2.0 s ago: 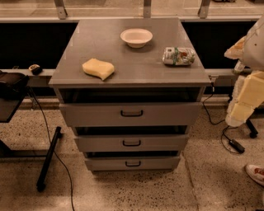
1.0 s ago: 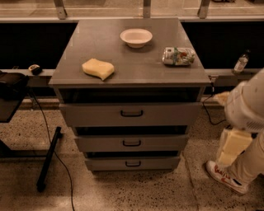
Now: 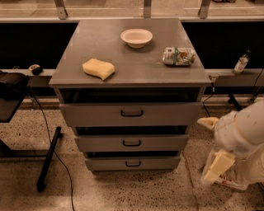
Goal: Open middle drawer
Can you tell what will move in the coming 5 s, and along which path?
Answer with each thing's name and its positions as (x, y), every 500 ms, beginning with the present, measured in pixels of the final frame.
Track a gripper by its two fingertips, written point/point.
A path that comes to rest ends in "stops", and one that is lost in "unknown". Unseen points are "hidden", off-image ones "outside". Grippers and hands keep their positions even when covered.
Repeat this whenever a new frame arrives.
robot gripper: (198, 121)/(205, 183) (190, 127)/(193, 185) (181, 133)/(182, 188) (175, 135)/(171, 188) (173, 132)/(163, 182) (163, 131)/(157, 178) (153, 131)/(153, 175) (154, 130)/(155, 173) (154, 127)/(158, 168) (156, 126)/(162, 163) (156, 132)/(161, 157)

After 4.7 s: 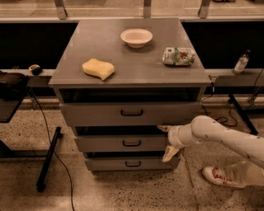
grey drawer with black handle: (131, 140) (131, 140) (131, 140) (131, 140) (131, 140) (131, 140) (131, 140) (131, 140) (131, 140) (131, 142) (131, 147)
robot gripper: (157, 126)/(163, 161) (156, 135)/(159, 155) (157, 139)/(158, 153) (158, 140)/(159, 153) (159, 138)/(161, 154) (161, 135)/(163, 151) (161, 133)/(163, 148) (161, 133)/(163, 147) (161, 132)/(163, 147) (161, 136)/(164, 152) (162, 147)/(164, 160)

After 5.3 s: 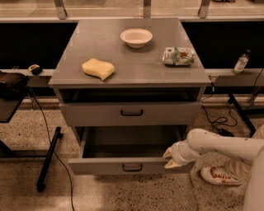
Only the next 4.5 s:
grey drawer with black handle: (132, 151) (132, 155) (132, 155) (132, 155) (132, 155) (132, 156) (132, 158) (132, 162) (132, 167) (132, 168)
robot gripper: (163, 156)/(165, 167) (164, 162)/(167, 174) (164, 158)/(166, 166) (161, 153)/(162, 156) (157, 150)/(158, 152) (157, 158)/(158, 161) (158, 166)/(160, 169) (158, 174)/(160, 177) (158, 183)/(160, 186) (165, 183)/(167, 186)

